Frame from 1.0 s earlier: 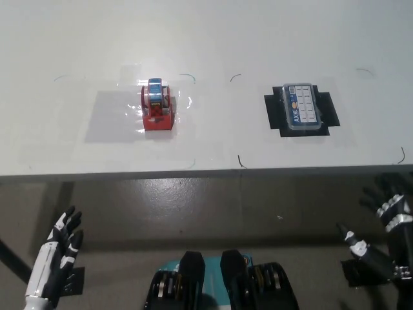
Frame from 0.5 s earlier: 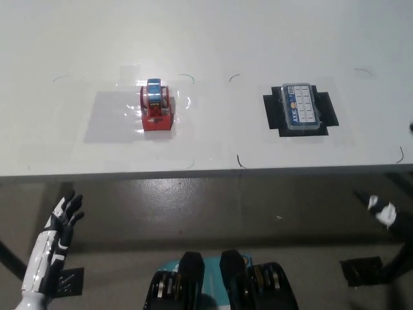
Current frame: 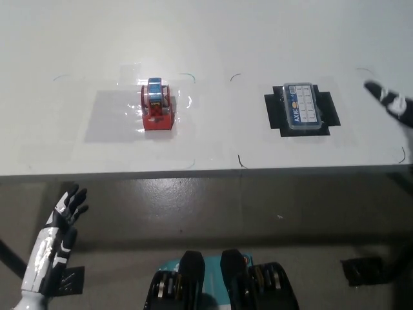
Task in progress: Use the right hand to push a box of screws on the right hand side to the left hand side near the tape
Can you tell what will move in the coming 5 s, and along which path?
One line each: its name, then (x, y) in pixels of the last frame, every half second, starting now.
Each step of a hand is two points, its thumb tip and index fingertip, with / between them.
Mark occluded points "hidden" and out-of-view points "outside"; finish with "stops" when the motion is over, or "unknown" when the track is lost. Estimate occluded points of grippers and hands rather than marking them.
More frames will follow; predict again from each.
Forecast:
clear plastic screw box with blue and white label: (301, 107) (301, 107) (301, 107) (301, 107) (301, 107) (296, 106) (259, 111) (225, 117) (214, 119) (206, 120) (197, 122)
left robot hand: (73, 229)/(76, 185) (67, 234)/(82, 187) (67, 235)/(84, 187) (67, 235)/(85, 187) (65, 233)/(84, 185) (64, 230)/(82, 180) (62, 226)/(81, 176) (61, 224)/(80, 173) (60, 223)/(81, 172) (61, 220)/(80, 169) (60, 215)/(79, 162)
right robot hand: (365, 83)/(412, 29) (342, 26)/(392, 0) (318, 36)/(359, 17) (305, 71)/(343, 49) (300, 83)/(337, 64) (282, 85)/(318, 68) (249, 84)/(282, 73) (223, 84)/(253, 80) (219, 80)/(248, 84) (218, 77)/(245, 88) (211, 78)/(237, 91)

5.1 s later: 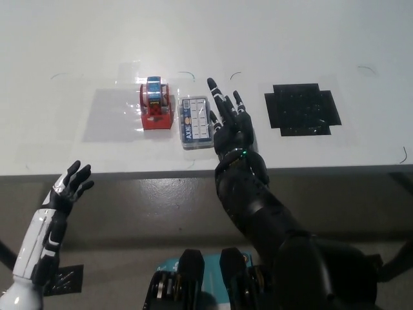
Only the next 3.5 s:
clear plastic screw box with blue and white label: (196, 123) (190, 124) (185, 125) (184, 125) (185, 126) (181, 127) (186, 126) (187, 126)
red tape dispenser: (156, 105) (154, 105) (151, 105) (149, 105) (150, 105) (146, 107) (152, 106) (153, 105)
left robot hand: (60, 214)/(79, 161) (59, 213)/(78, 160) (57, 213)/(78, 160) (55, 216)/(80, 162) (57, 211)/(81, 159) (58, 197)/(78, 149) (54, 206)/(69, 167) (56, 215)/(68, 180)
right robot hand: (209, 79)/(235, 91) (198, 79)/(228, 86) (206, 75)/(242, 72) (285, 78)/(333, 57) (330, 159)/(381, 126) (334, 250)/(377, 200) (324, 248)/(362, 207) (327, 232)/(367, 191)

